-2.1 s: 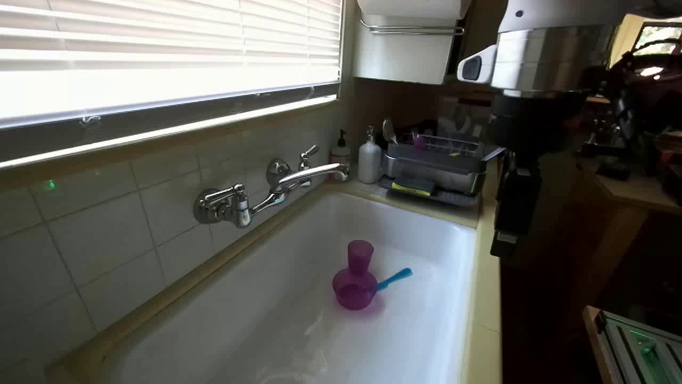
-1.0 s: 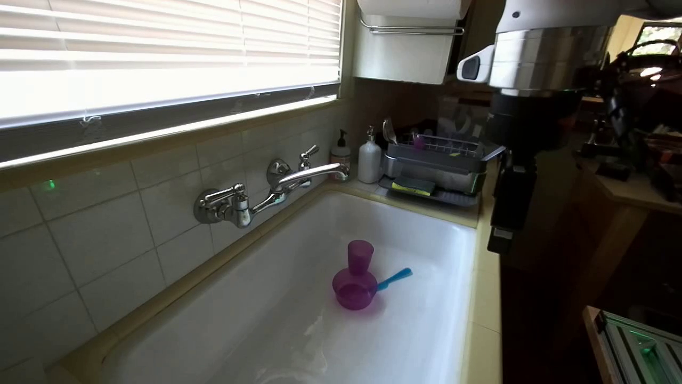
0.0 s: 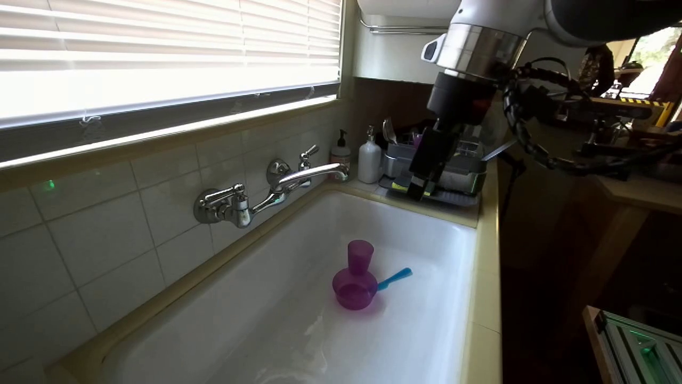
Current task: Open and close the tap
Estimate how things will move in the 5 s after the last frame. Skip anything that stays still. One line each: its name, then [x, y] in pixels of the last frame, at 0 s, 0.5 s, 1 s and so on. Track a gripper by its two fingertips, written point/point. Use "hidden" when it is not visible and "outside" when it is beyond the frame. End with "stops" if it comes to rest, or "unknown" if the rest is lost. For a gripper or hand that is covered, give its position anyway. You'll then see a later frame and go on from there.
gripper: [431, 181]/[414, 198] [413, 169]/[396, 182] [410, 163]/[393, 175] [408, 151]/[389, 161] [395, 132]/[374, 140] [384, 123]/[363, 130] [373, 118]/[352, 127] [361, 116]/[341, 126] [347, 119]/[329, 130] [337, 122]/[320, 132] [328, 126]/[311, 136]

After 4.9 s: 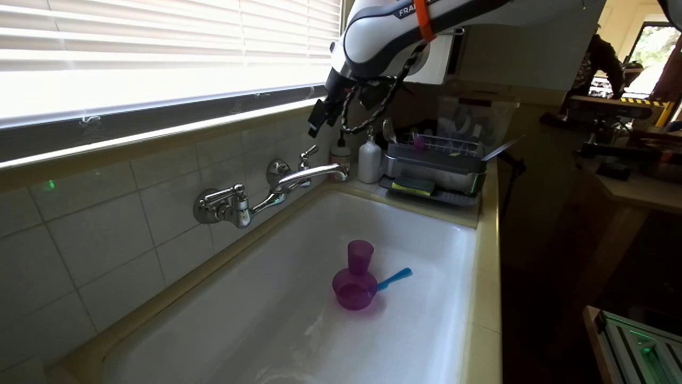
gripper: [330, 125]/[314, 136] [324, 128]/[308, 138] [322, 134]/[306, 145] [322, 137]/[307, 147] [323, 137]/[308, 148] [325, 137]/[310, 148] [326, 138]/[311, 148] [327, 138]/[311, 148] [330, 140]/[314, 149] stops

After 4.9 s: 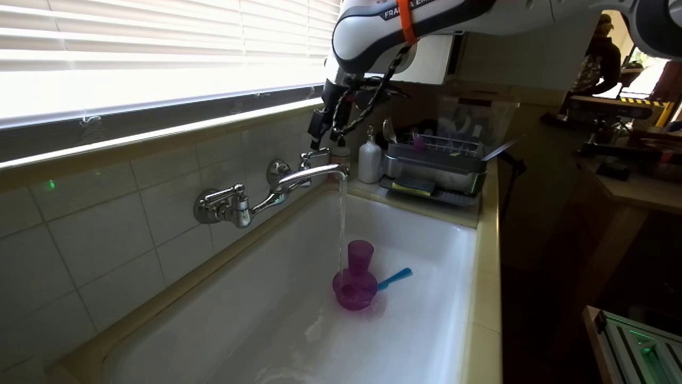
gripper: [333, 140]/[316, 149] [344, 134]/[328, 144] [352, 140]/[337, 151] [352, 147]/[337, 158] [345, 144]/[330, 155] [342, 145]/[325, 155] [341, 146]/[324, 155] [341, 146]/[324, 155] [347, 143]/[330, 152] [371, 149]/[356, 158] [399, 163]/[385, 172]

